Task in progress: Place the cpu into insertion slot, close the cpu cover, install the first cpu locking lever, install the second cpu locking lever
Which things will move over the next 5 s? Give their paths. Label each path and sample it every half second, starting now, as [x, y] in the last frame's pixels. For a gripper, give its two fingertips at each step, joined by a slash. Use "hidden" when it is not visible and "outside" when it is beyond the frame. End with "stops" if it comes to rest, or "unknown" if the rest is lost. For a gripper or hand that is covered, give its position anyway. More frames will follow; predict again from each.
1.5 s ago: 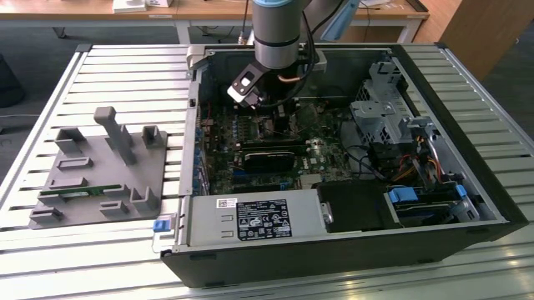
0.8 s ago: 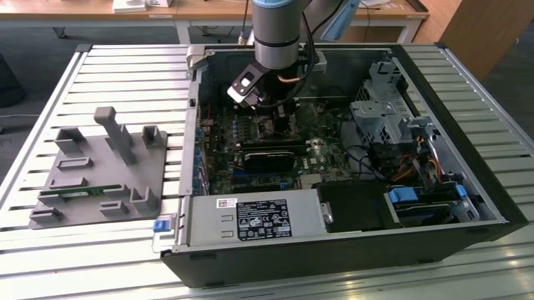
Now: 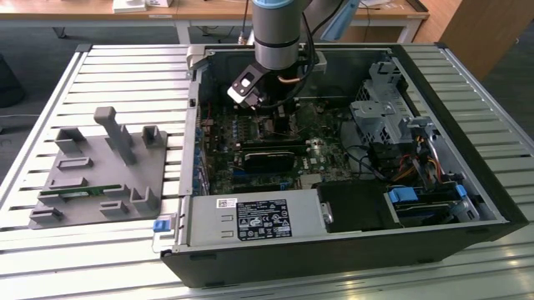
gripper: [277, 141]/[274, 125] [278, 140]/[274, 124] [278, 136]/[275, 122] [278, 131]/[276, 125] [277, 127]/[277, 127] [277, 126]/[277, 126] [277, 126]/[277, 126] [277, 126]/[277, 125] [277, 125]/[277, 124] [277, 123]/[277, 123] [278, 120]/[278, 120]

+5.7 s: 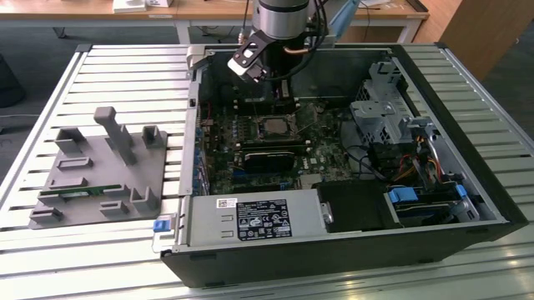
gripper: [278, 116]/[278, 116] [278, 113]/[278, 113] [278, 111]/[278, 111] [279, 108]/[279, 107] [279, 104]/[279, 104] [280, 102]/[280, 102] [280, 105]/[280, 105] [283, 106]/[283, 105] [288, 106]/[288, 106] stops

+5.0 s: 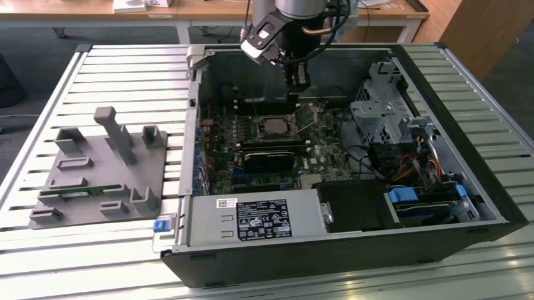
gripper: [291, 106]/[291, 106] [295, 107]/[295, 107] [299, 107]/[299, 107] [301, 108]/[301, 108] [303, 109]/[303, 109] [305, 110]/[305, 109] [306, 109]/[306, 108] [308, 109]/[308, 108] [310, 109]/[310, 109] [312, 110]/[312, 110] [316, 111]/[316, 110]

